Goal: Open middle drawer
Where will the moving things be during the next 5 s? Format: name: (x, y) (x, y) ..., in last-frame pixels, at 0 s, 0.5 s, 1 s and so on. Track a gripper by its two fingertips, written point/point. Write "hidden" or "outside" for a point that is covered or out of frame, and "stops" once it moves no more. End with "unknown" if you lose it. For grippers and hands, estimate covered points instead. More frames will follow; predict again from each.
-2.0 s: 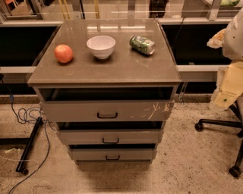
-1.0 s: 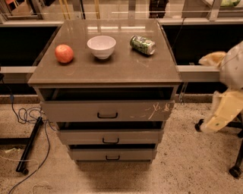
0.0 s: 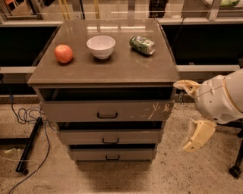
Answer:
robot gripper: (174, 84)/(183, 149) (162, 101)/(168, 162) (149, 111)/(150, 167) (146, 116)/(146, 168) (139, 120)/(139, 167) (138, 121)/(138, 165) (139, 123)/(139, 164) (137, 124)/(136, 163) (135, 126)/(134, 163) (133, 126)/(131, 162) (131, 126)/(129, 161)

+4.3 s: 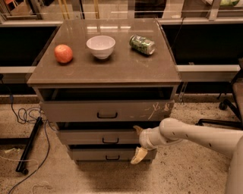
robot gripper: (134, 127)/(132, 163) (131, 126)/(129, 161) (129, 125)/(127, 160) (127, 125)/(125, 157) (127, 127)/(124, 149) (126, 130)/(125, 142) (126, 131)/(125, 140) (126, 133)/(125, 142) (126, 133)/(125, 142) (126, 133)/(125, 143) (126, 132)/(124, 152)

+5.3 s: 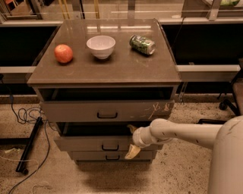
gray drawer with black handle: (109, 137) (109, 137) (109, 139) (109, 142) (109, 143) (109, 144) (109, 144) (109, 144) (109, 144) (109, 146) (109, 147)
robot gripper: (128, 126)/(126, 158) (128, 132)/(126, 154) (128, 138)/(127, 151) (129, 142)/(128, 150) (129, 144)/(129, 152) (130, 145)/(129, 155) (130, 144)/(130, 159) (131, 140)/(131, 165) (132, 141)/(132, 165) (131, 147)/(131, 161) (132, 151)/(132, 161)

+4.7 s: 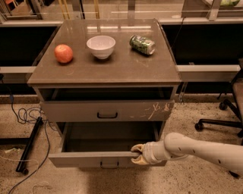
gray drawer with black handle: (109, 146) (109, 147) (109, 148) (109, 149) (109, 149) (109, 149) (108, 150) (108, 152) (108, 154) stops
robot gripper: (131, 150)/(131, 160) (132, 152)/(132, 161) (133, 154)/(133, 163) (134, 155)/(134, 165) (135, 149)/(135, 175) (135, 153)/(135, 171) (136, 158)/(136, 167) (137, 161)/(136, 170) (136, 165)/(136, 174) (135, 167)/(134, 177) (135, 167)/(134, 177)

